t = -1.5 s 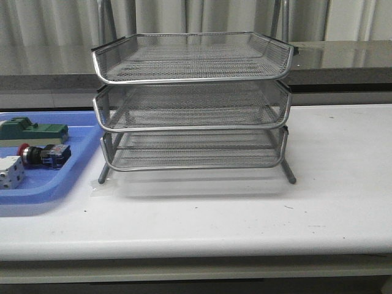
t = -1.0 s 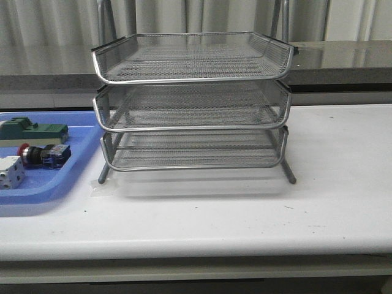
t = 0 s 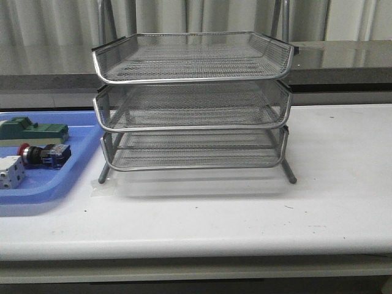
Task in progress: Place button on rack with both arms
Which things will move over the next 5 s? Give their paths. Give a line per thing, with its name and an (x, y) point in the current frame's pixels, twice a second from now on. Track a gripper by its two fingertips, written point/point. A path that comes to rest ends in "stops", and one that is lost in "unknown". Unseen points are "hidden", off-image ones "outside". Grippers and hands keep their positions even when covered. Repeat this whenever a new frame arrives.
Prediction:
silver mesh tray: (192, 104) (192, 104) (192, 104) (192, 104) (192, 104) (192, 104) (192, 103) (190, 103) (191, 121) (190, 127) (190, 127)
robot's right gripper: outside outside outside (310, 82)/(339, 107) (274, 113)/(295, 138) (259, 102)/(278, 125) (262, 116)/(269, 125) (264, 122)/(268, 128) (282, 146)/(287, 152) (285, 150)/(300, 168) (315, 144)/(350, 170)

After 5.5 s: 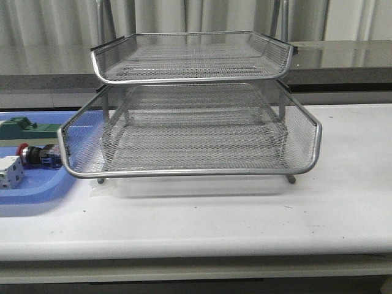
robot's left gripper: outside outside outside outside outside outside outside outside outside (5, 85)/(20, 102) (37, 120)/(41, 139)

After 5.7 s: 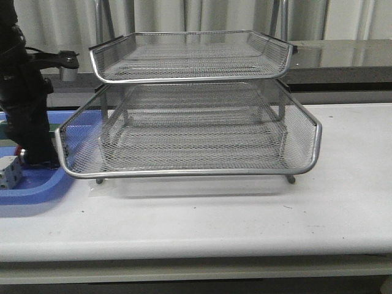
red-capped push button: (45, 156) hidden (42, 156) (39, 124) (29, 50) hidden (100, 26) (166, 82) (184, 115) (187, 136) (188, 140)
robot's left gripper: (46, 138)/(48, 159) (49, 154)/(50, 176) (50, 161)/(50, 171) (48, 130)/(48, 138) (39, 54)/(42, 61) outside (121, 21)/(121, 28) (188, 94)/(190, 106) (197, 114)/(200, 129) (196, 111)/(200, 132) (200, 70)/(211, 82)

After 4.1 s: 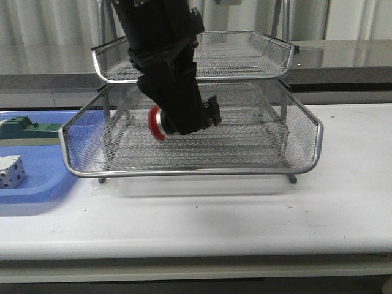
red-capped push button: (185, 118) (188, 140) stops
robot's left gripper: (196, 113)/(200, 130) (196, 108)/(201, 129) (190, 53)/(203, 63) outside outside outside stops
robot's right gripper: outside outside outside outside outside outside outside outside outside outside (349, 159)/(349, 159)

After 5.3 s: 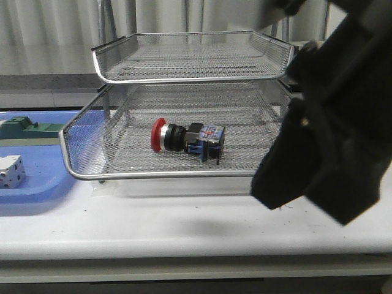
silver mesh tray: (192, 129) (192, 129) (192, 127) (192, 114) (193, 106) stops
red-capped push button: (188, 140) (188, 140) (188, 137) (191, 119) (192, 108) stops
robot's right gripper: (260, 198)/(260, 198) (208, 223)/(208, 223) (189, 212)/(189, 212) (220, 172)/(220, 172) (242, 134)/(242, 134) (248, 91)/(248, 91) outside outside outside outside outside

